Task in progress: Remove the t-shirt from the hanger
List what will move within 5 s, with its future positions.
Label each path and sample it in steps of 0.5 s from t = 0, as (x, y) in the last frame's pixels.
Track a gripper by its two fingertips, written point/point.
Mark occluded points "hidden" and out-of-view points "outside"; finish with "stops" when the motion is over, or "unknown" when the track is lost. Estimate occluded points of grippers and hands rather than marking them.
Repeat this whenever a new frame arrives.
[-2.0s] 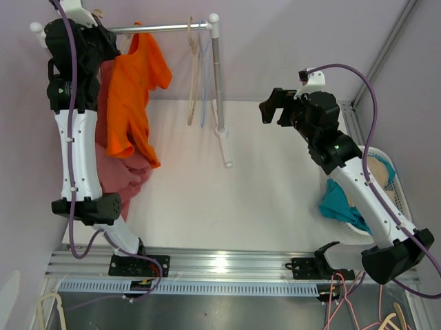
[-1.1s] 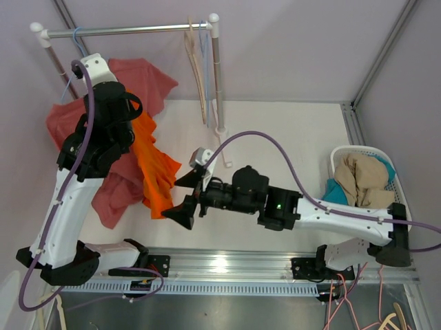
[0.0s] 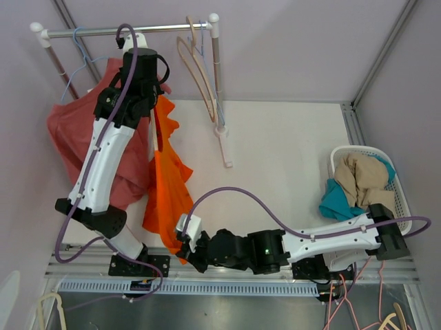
orange t-shirt: (167, 180) (167, 166) (172, 191) (205, 188) (300, 152) (340, 104) (371, 159) (355, 175) (356, 180) stops
beige plastic hanger: (153, 118) (141, 141) (117, 222) (134, 247) (141, 241) (143, 191) (148, 141) (149, 125) (148, 113) (148, 87) (161, 76)
robot's left gripper: (146, 84)/(146, 84) (142, 92)/(142, 92) (120, 170)/(120, 170) (140, 207)/(140, 207) (150, 207)/(150, 207) (145, 150)/(145, 150) (149, 98)/(149, 98) (149, 80)/(149, 80) (147, 75)/(147, 75) (140, 42)/(140, 42) (166, 39)/(166, 39)
robot's right gripper: (176, 254)/(176, 254) (195, 208)/(195, 208) (193, 184)/(193, 184) (254, 157)/(254, 157) (314, 102)/(314, 102) (417, 26)/(417, 26) outside (364, 190)/(369, 198) (392, 113)/(411, 137) (374, 115)/(395, 136) (366, 117)/(388, 138)

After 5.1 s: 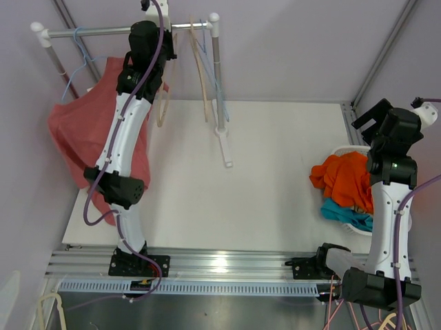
pink t-shirt: (106, 132) (106, 132) (107, 132) (110, 133) (110, 133) (111, 133) (117, 133) (126, 129) (137, 128) (147, 164) (154, 183)
beige plastic hanger: (165, 74) (174, 76) (172, 75) (171, 73) (170, 74) (175, 74) stops
blue wire hanger: (93, 74) (93, 74) (93, 74) (93, 74) (93, 74) (93, 74) (95, 75) (101, 73) (111, 79) (118, 118) (125, 135)
robot's left gripper: (167, 38)/(167, 38) (176, 43)/(176, 43) (170, 53)/(185, 55) (99, 55)/(128, 52) (70, 56)/(100, 50) (77, 59)/(103, 51) (90, 61)/(97, 58) (101, 57)/(101, 57) (96, 46)/(96, 46) (108, 97)/(108, 97) (103, 123)/(103, 123)
robot's right gripper: (364, 118)/(385, 138) (363, 118)/(384, 138) (360, 117)/(382, 137) (354, 114)/(376, 133) (341, 99)/(363, 115) (332, 97)/(355, 112) (333, 96)/(356, 111) (333, 94)/(355, 109) (320, 96)/(343, 107) (212, 175)/(225, 154) (157, 226)/(169, 198)

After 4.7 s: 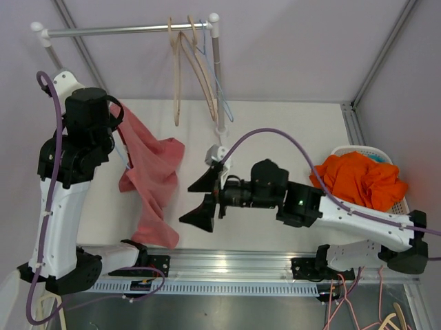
pink t-shirt: (150, 176) (157, 189) (164, 201) (174, 198) (210, 179) (289, 140) (343, 133) (331, 173) (327, 175) stops
blue wire hanger: (118, 134) (130, 136) (141, 137) (136, 162) (129, 194) (130, 161) (132, 116) (132, 99) (133, 89) (136, 75) (141, 72)
robot's left gripper: (102, 114)/(102, 114) (103, 124)/(103, 124) (129, 113)/(129, 113) (140, 127)/(140, 127) (134, 169)/(134, 169) (135, 143)/(135, 143) (124, 71)/(124, 71) (129, 67)/(129, 67) (129, 58)/(129, 58) (134, 47)/(134, 47) (140, 45)/(140, 45)
robot's right gripper: (179, 217)/(188, 189) (145, 214)/(156, 196) (171, 220)/(171, 220) (196, 200)/(196, 200) (254, 161)/(254, 161) (348, 20)/(348, 20) (424, 75)/(424, 75) (395, 170)/(395, 170) (368, 190)/(368, 190) (369, 186)/(369, 186) (368, 184)/(368, 184)

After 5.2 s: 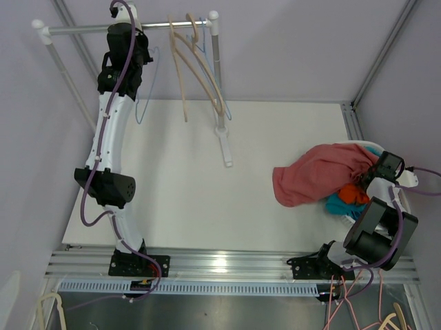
pink t-shirt: (325, 173) (324, 172) (327, 172) (331, 172) (331, 172) (331, 172) (336, 169) (332, 163) (334, 172) (340, 173) (342, 173)
robot's left gripper: (140, 48)/(140, 48) (132, 50)/(145, 48) (92, 55)/(125, 45) (90, 98)/(121, 89) (109, 135)/(138, 128) (114, 139)/(142, 134) (115, 141)/(143, 136) (120, 142)/(148, 139) (124, 144)/(152, 141) (126, 143)/(153, 141) (145, 172)/(167, 178)
robot's right gripper: (367, 184)/(367, 184) (365, 180)/(365, 182) (367, 159)/(375, 182) (334, 123)/(355, 139) (289, 158)/(314, 163) (274, 187)/(296, 189) (297, 171)/(297, 171) (368, 171)/(368, 171) (360, 196)/(363, 201) (348, 146)/(368, 165) (289, 157)/(313, 160)

